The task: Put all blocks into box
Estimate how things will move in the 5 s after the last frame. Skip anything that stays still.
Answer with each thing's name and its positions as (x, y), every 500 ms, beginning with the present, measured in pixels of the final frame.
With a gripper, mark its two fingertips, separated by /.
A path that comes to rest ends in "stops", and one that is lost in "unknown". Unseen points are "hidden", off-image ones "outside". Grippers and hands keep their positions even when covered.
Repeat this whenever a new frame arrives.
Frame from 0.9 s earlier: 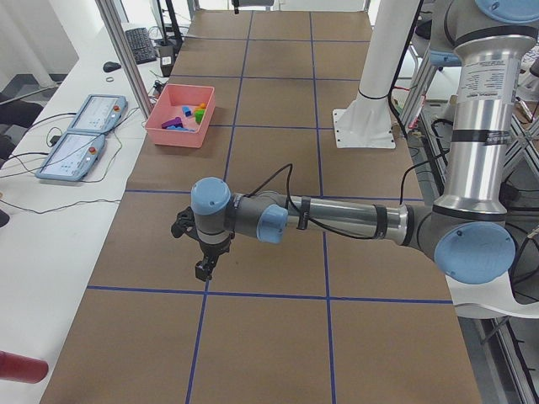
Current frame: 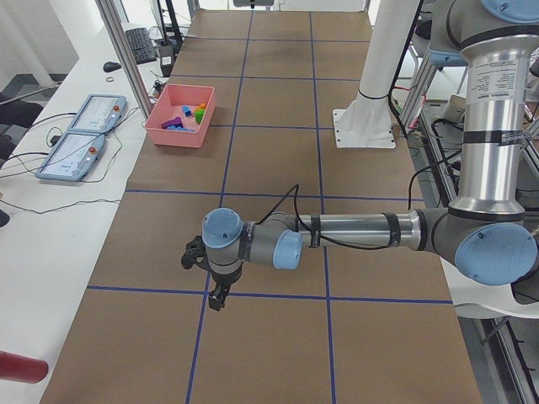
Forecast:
robot's left gripper: (221, 308)/(235, 280) (224, 308)/(235, 279) (235, 295)/(241, 265) (240, 296)/(246, 265) (240, 295)/(245, 265) (240, 294)/(245, 264) stops
robot's right gripper: (260, 8)/(259, 1) (273, 8)/(273, 1) (277, 6)/outside (279, 3)/outside stops

